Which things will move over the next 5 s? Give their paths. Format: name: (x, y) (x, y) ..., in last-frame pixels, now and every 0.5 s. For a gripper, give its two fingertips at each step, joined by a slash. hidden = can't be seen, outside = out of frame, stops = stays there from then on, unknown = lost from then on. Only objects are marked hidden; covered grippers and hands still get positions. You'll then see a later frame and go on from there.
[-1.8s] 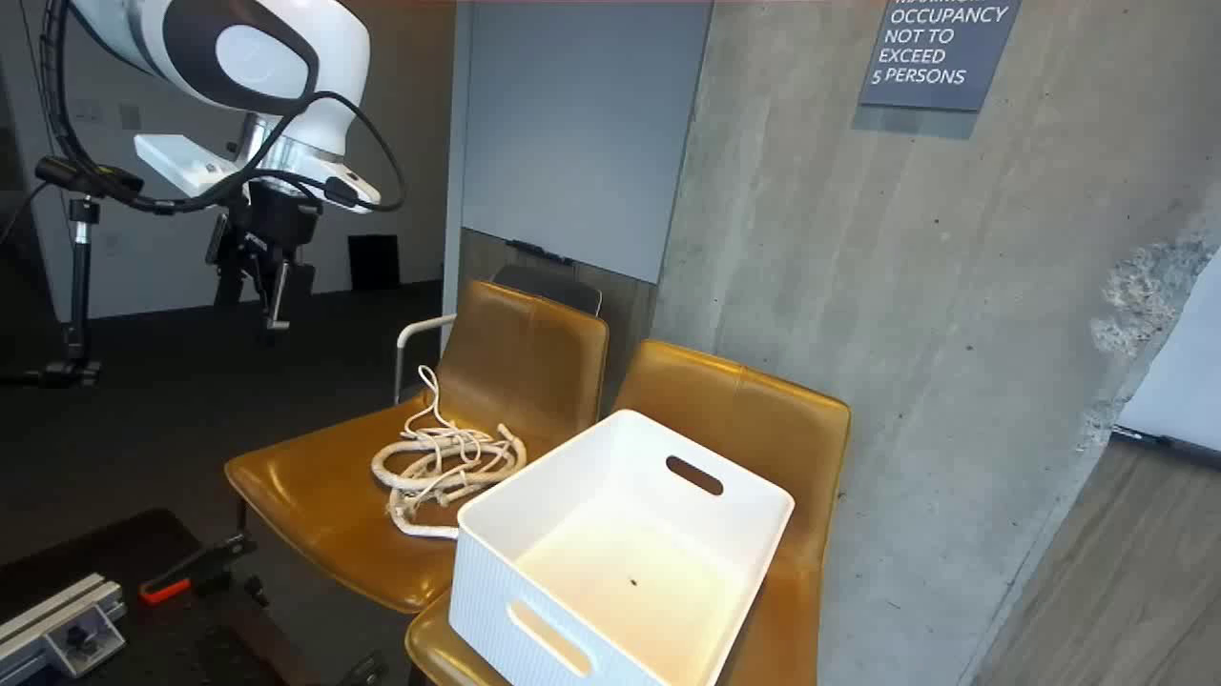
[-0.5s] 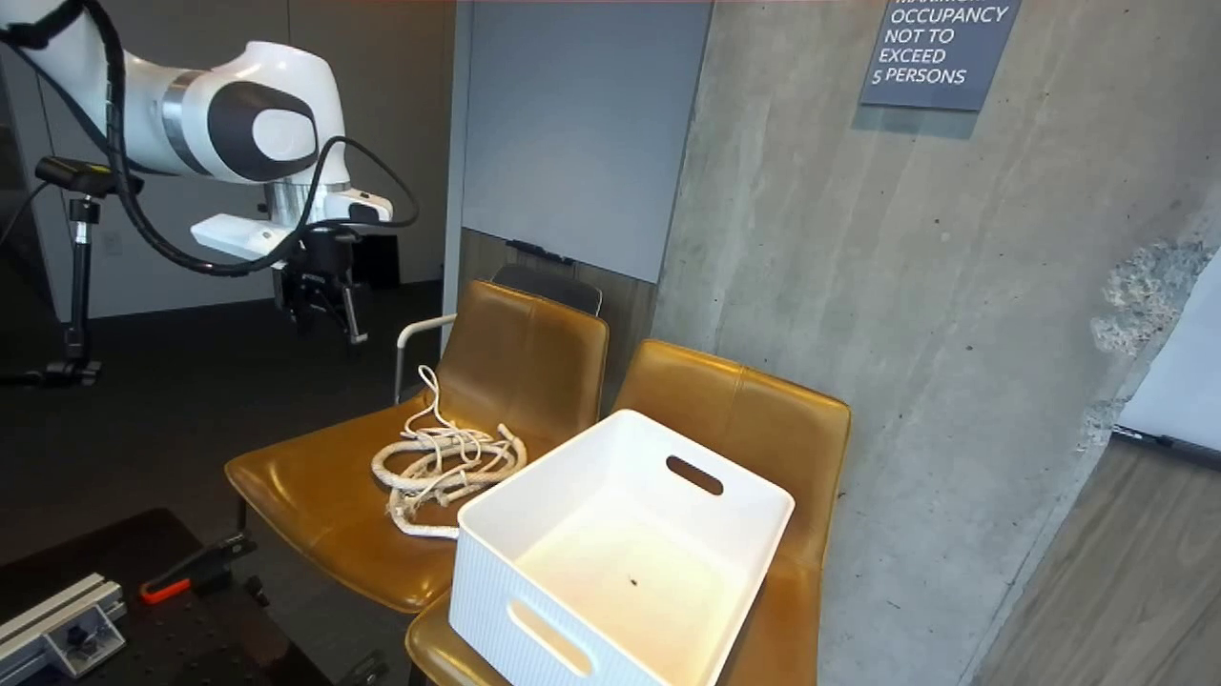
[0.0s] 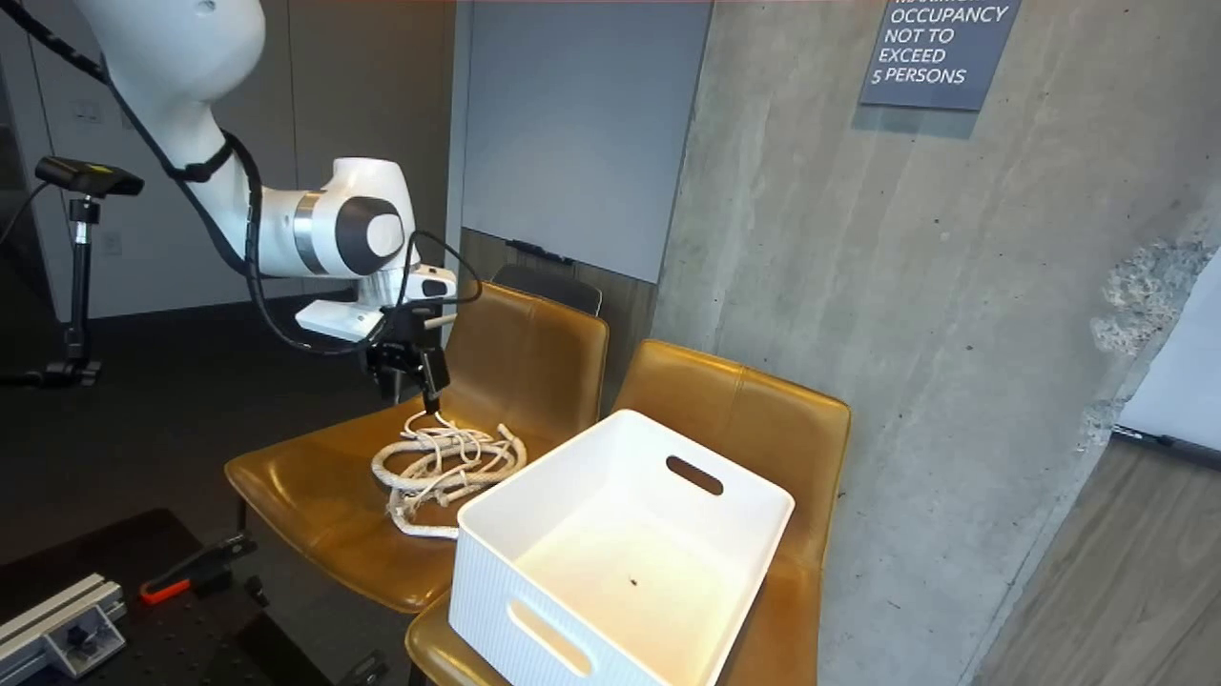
thick white twisted rope: (446, 459) (446, 459) (445, 460) (440, 460) (425, 461) (419, 446) (446, 377) (522, 263) (599, 149) (686, 91) (820, 164)
long thin white rope: (446, 450) (446, 450) (445, 458) (440, 464) (427, 464) (422, 452) (443, 413) (502, 354) (561, 295) (615, 261) (733, 314)
thin frayed white rope: (437, 463) (437, 463) (437, 468) (431, 472) (414, 476) (406, 457) (433, 374) (512, 239) (591, 105) (736, 42) (843, 105)
gripper: (435, 409)/(394, 397) (481, 453)/(446, 439) (482, 486)/(450, 470) (462, 483)/(445, 475) (429, 492)/(429, 492) (411, 463)/(411, 463) (446, 337)/(446, 337) (525, 200)/(525, 200) (627, 45)/(627, 45) outside (881, 20)/(881, 20)

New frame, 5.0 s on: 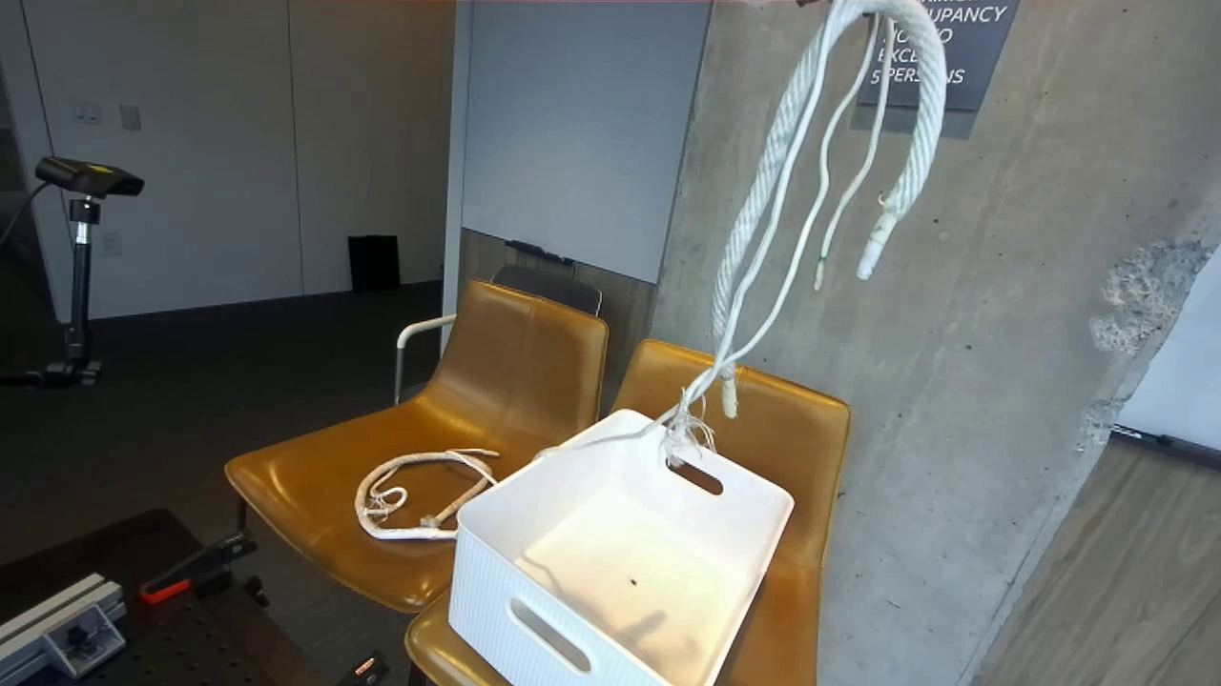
thick white twisted rope: (820, 164) (740, 298) (671, 403) (632, 522) (623, 588) stops
long thin white rope: (733, 314) (670, 414) (615, 478) (580, 521) (568, 541) stops
thin frayed white rope: (843, 105) (742, 262) (666, 375) (635, 510) (630, 587) stops
gripper: (881, 20)/(881, 20) (789, 230)/(789, 230) (682, 332)/(682, 332) (648, 410)/(642, 408) (594, 381)/(558, 370) (465, 337)/(412, 329) (418, 380)/(362, 372) (402, 416)/(350, 407) (426, 444)/(379, 434) (426, 468)/(383, 456) (421, 470)/(399, 463)

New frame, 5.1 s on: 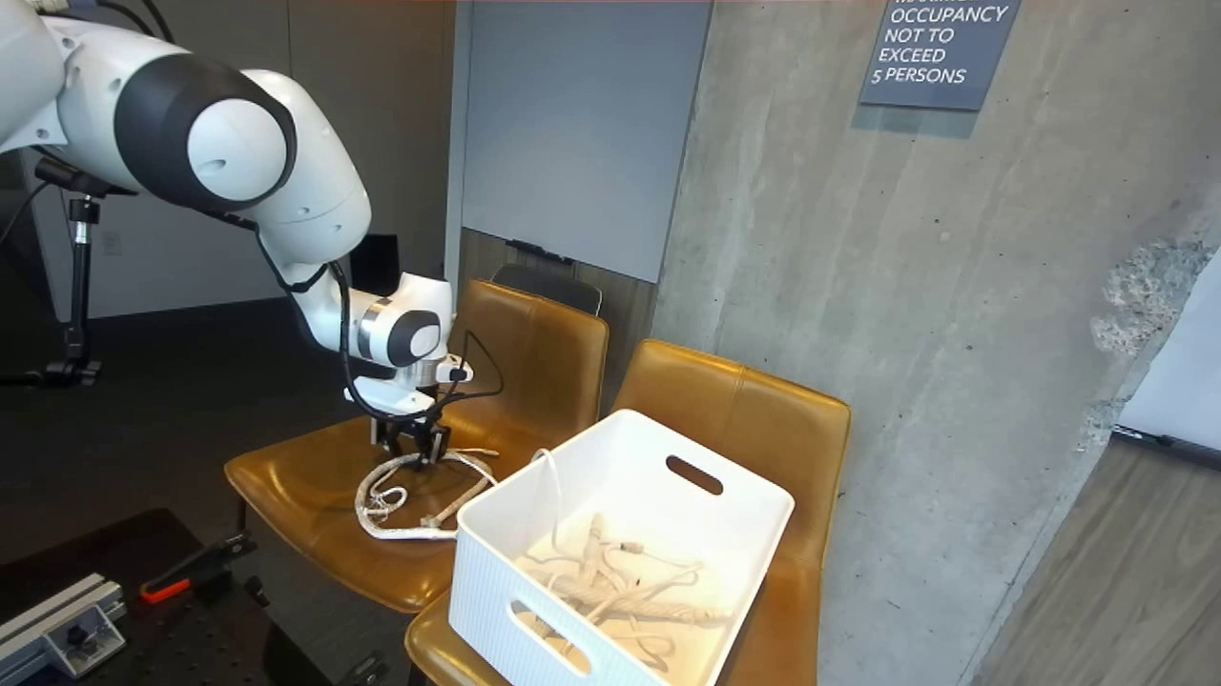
looped white rope: (422, 495) (423, 482) (423, 469) (492, 404) (571, 331) (631, 321) (632, 441) (607, 531) (595, 562) stops
gripper: (420, 470)/(400, 464) (405, 473)/(405, 473) (418, 428)/(418, 428) (487, 333)/(487, 333) (581, 225)/(581, 225) (660, 228)/(660, 228) (666, 358)/(664, 358) (614, 343)/(583, 340) (487, 305)/(430, 305) (480, 348)/(419, 350) (494, 395)/(441, 402)

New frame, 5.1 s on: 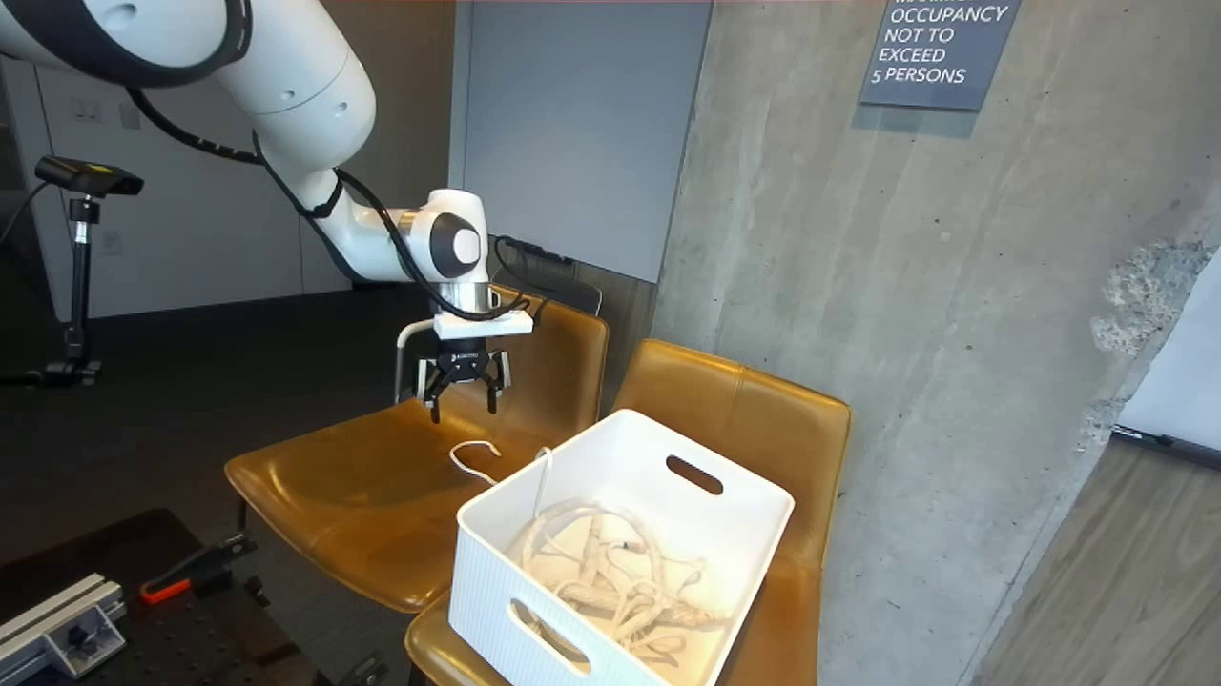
long thin white rope: (563, 535) (563, 535) (563, 535) (563, 535) (563, 535) (563, 534) (559, 509) (604, 470) (649, 431) (688, 400) (656, 486)
gripper: (493, 410)/(441, 419) (500, 425)/(453, 440) (522, 456)/(476, 470) (530, 486)/(486, 496) (504, 498)/(486, 501) (498, 500)/(498, 500) (530, 418)/(530, 418) (582, 324)/(582, 324) (686, 226)/(686, 226) (762, 227)/(762, 227) (712, 352)/(712, 352)

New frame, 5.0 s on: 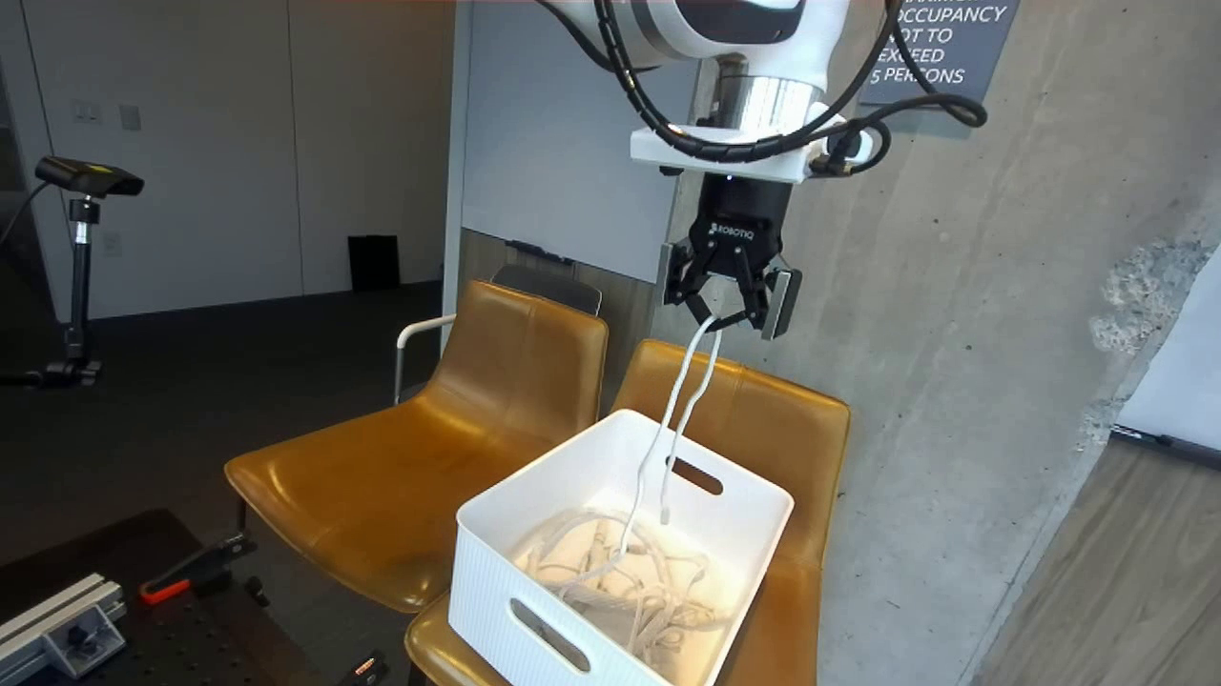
long thin white rope: (656, 486) (629, 582) (628, 589) (628, 589) (628, 589) (628, 589) (628, 589) (629, 591) (632, 597) stops
gripper: (712, 352)/(712, 352) (670, 387)/(636, 373) (638, 347)/(582, 324) (640, 353)/(578, 327) (676, 416)/(607, 389) (697, 519)/(628, 494) (701, 588)/(631, 570) (692, 616)/(626, 602) (689, 636)/(641, 626) (665, 639)/(655, 637) (662, 628)/(662, 628)

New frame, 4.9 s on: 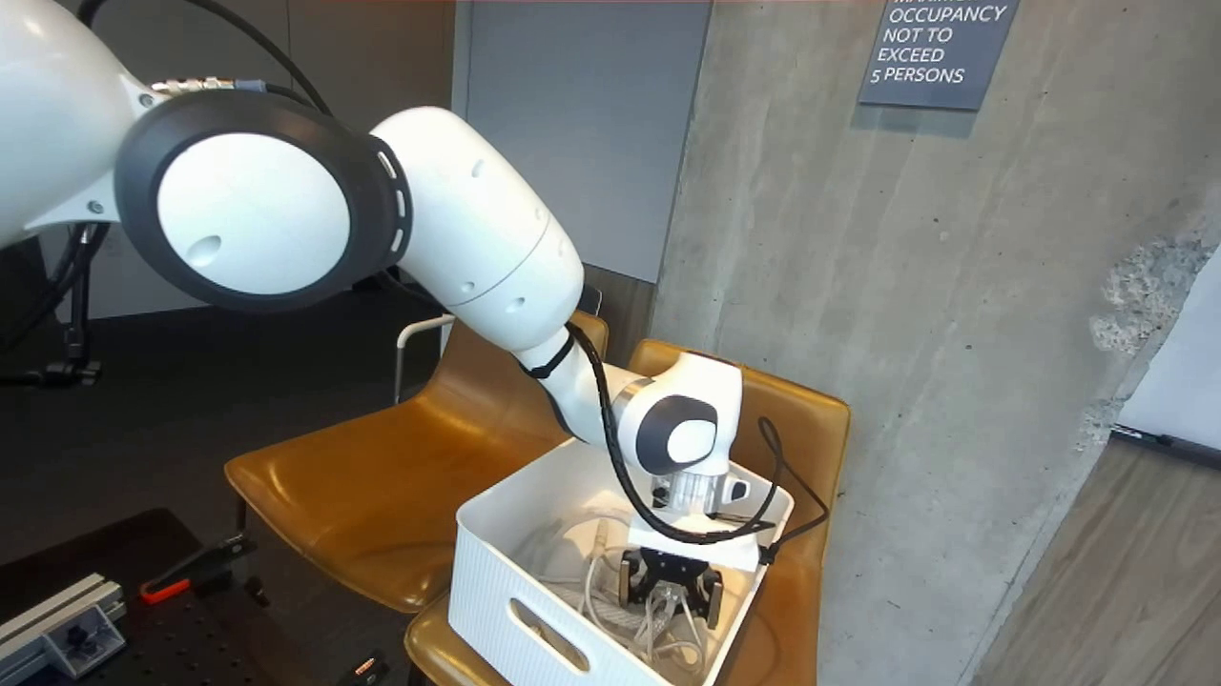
thick white twisted rope: (626, 593) (621, 566) (641, 501) (606, 425) (548, 377) (538, 437) (540, 461) stops
long thin white rope: (639, 602) (640, 583) (658, 522) (615, 444) (543, 398) (481, 380) (471, 402) (480, 439) (481, 479) stops
thin frayed white rope: (656, 612) (663, 579) (675, 492) (621, 384) (527, 305) (395, 281) (389, 324) (413, 369) (409, 450) (408, 461) (408, 461)
looped white rope: (599, 568) (603, 572) (610, 574) (617, 577) (620, 582) (631, 586) stops
gripper: (661, 633)/(661, 633) (670, 558)/(670, 558) (698, 429)/(698, 429) (649, 284)/(649, 284) (514, 195)/(514, 195) (383, 182)/(383, 182) (386, 232)/(386, 232) (419, 289)/(417, 290) (435, 312)/(400, 316) (479, 332)/(417, 343) (524, 404)/(471, 422)

